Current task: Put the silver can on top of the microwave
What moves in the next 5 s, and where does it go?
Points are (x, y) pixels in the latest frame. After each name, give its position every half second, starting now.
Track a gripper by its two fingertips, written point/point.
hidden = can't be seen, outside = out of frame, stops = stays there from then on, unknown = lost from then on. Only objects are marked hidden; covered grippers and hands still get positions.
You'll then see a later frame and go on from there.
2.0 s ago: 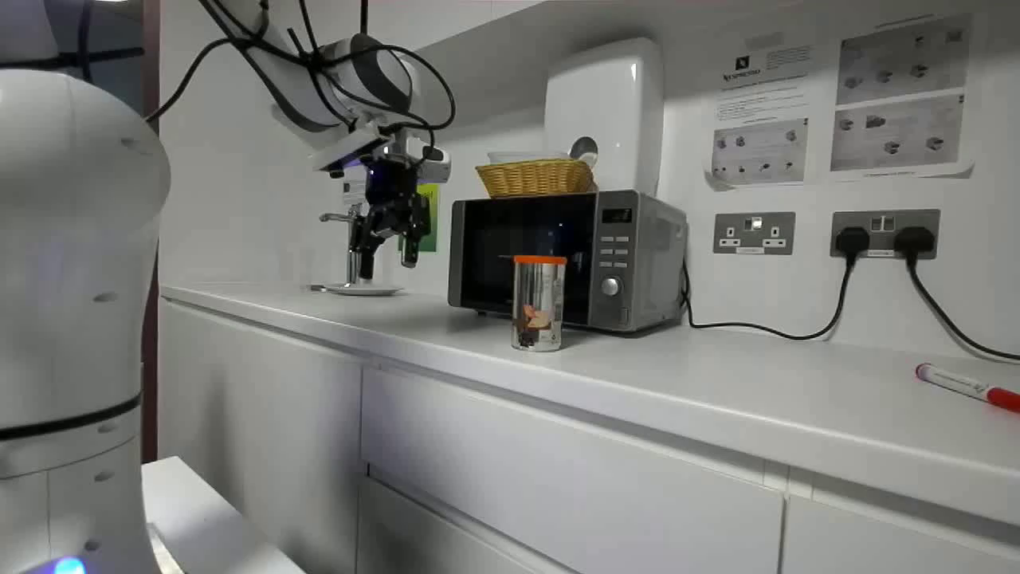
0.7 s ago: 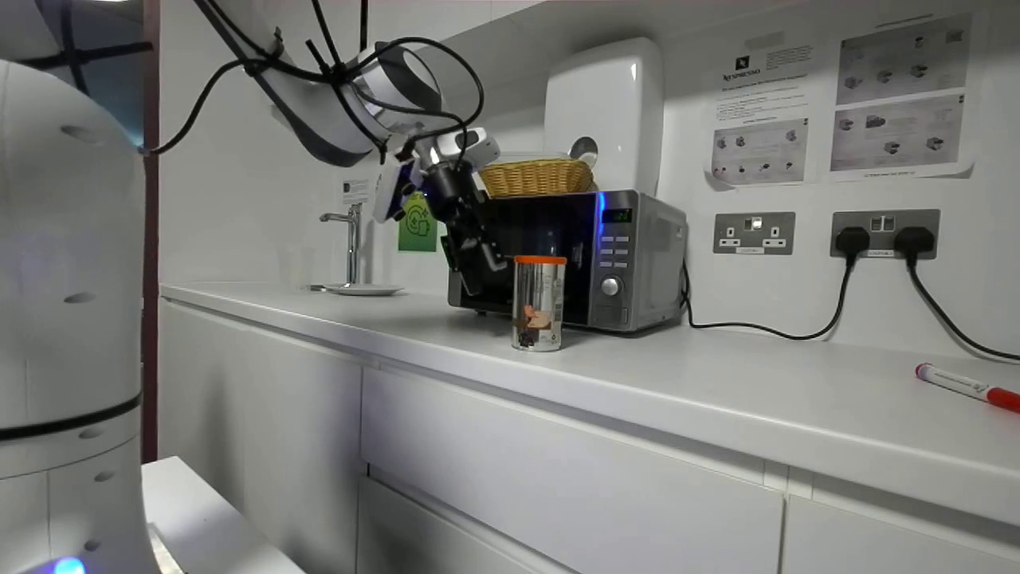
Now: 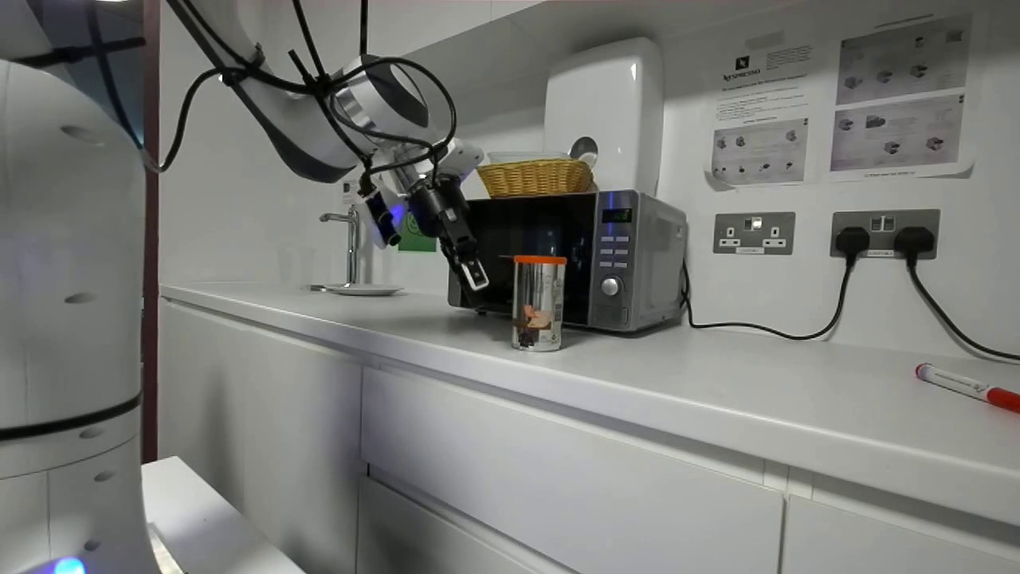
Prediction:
silver can with orange lid: (539, 303) (539, 303) (539, 303) (539, 303) (545, 303) (565, 303) (567, 305) (568, 305) (569, 305) (572, 304) (578, 293)
gripper: (485, 287)/(482, 305) (488, 266)/(492, 278) (497, 256)/(511, 268) (494, 272)/(507, 282) (520, 279)/(529, 288) (544, 280)/(554, 291) (551, 279)/(563, 292) (556, 280)/(568, 293) (559, 288)/(572, 302) (564, 290)/(575, 302) (569, 285)/(579, 296)

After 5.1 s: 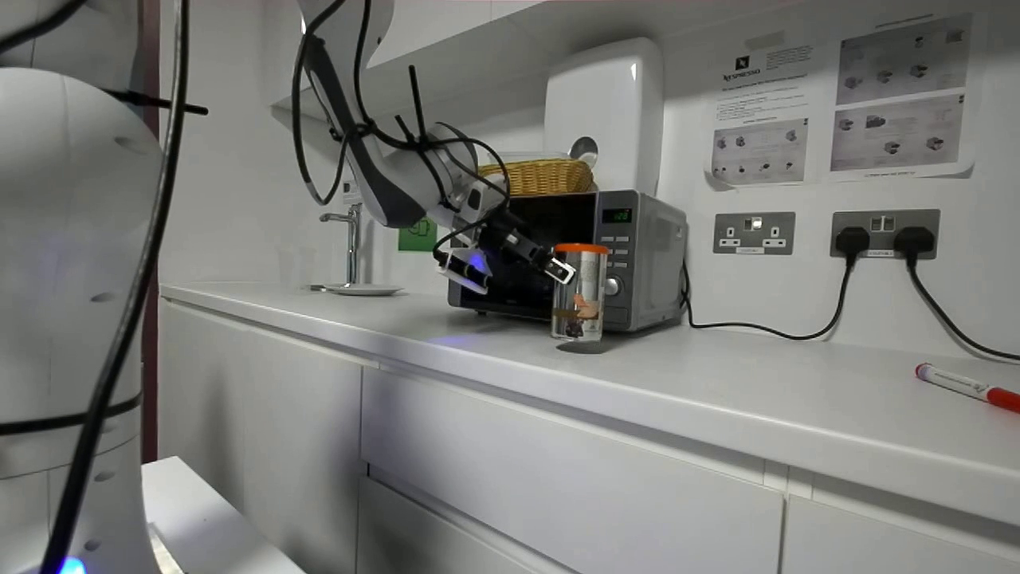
silver can with orange lid: (579, 292) (601, 210) (595, 158) (588, 109) (569, 97) (575, 121) (590, 147) (593, 147) stops
gripper: (571, 280)/(582, 291) (594, 198)/(603, 211) (592, 128)/(598, 148) (586, 86)/(588, 109) (566, 82)/(565, 104) (573, 103)/(571, 125) (590, 134)/(586, 155) (595, 133)/(590, 154) (597, 134)/(590, 152) stops

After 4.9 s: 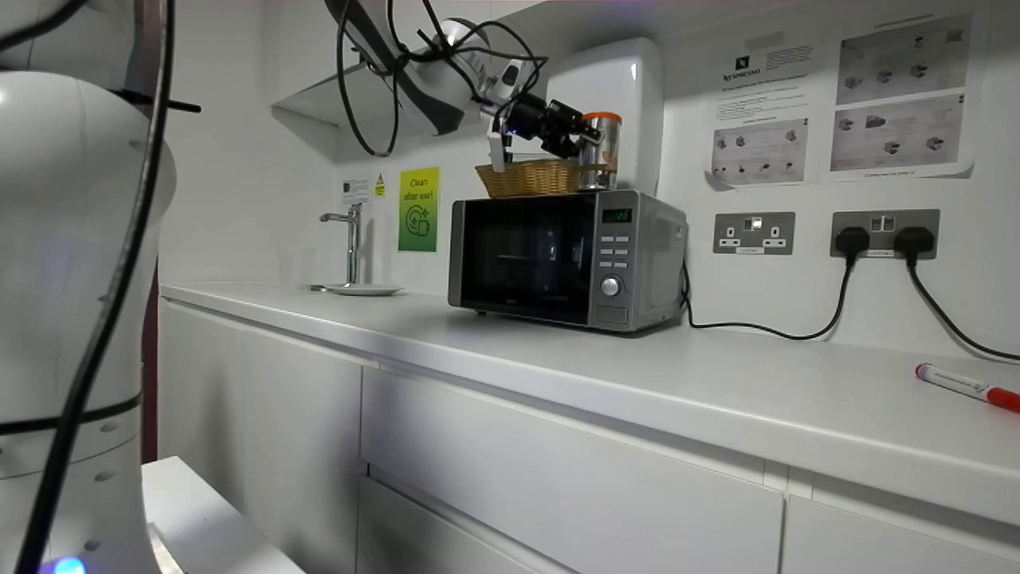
gripper: (600, 141)/(592, 159) (601, 141)/(593, 159) (600, 141)/(590, 162) (601, 141)/(591, 164) (601, 131)/(590, 154) (586, 100)/(574, 126) (546, 125)/(528, 147) (509, 188)/(490, 212) (544, 183)/(522, 212) (570, 175)/(556, 194) (575, 172)/(574, 174)

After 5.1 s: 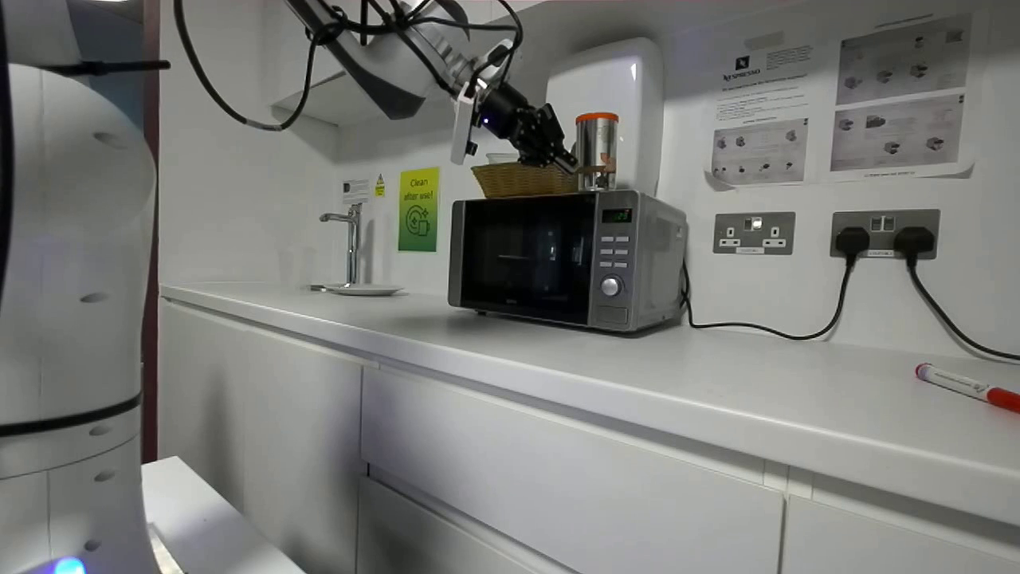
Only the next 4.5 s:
gripper: (577, 170)/(575, 172) (582, 160)/(578, 166) (585, 164)/(581, 171) (590, 170)/(587, 175) (595, 168)/(592, 173) (594, 169)/(592, 172) (592, 171)/(590, 175) (594, 163)/(585, 177) (577, 157)/(555, 185) (522, 195)/(495, 216)

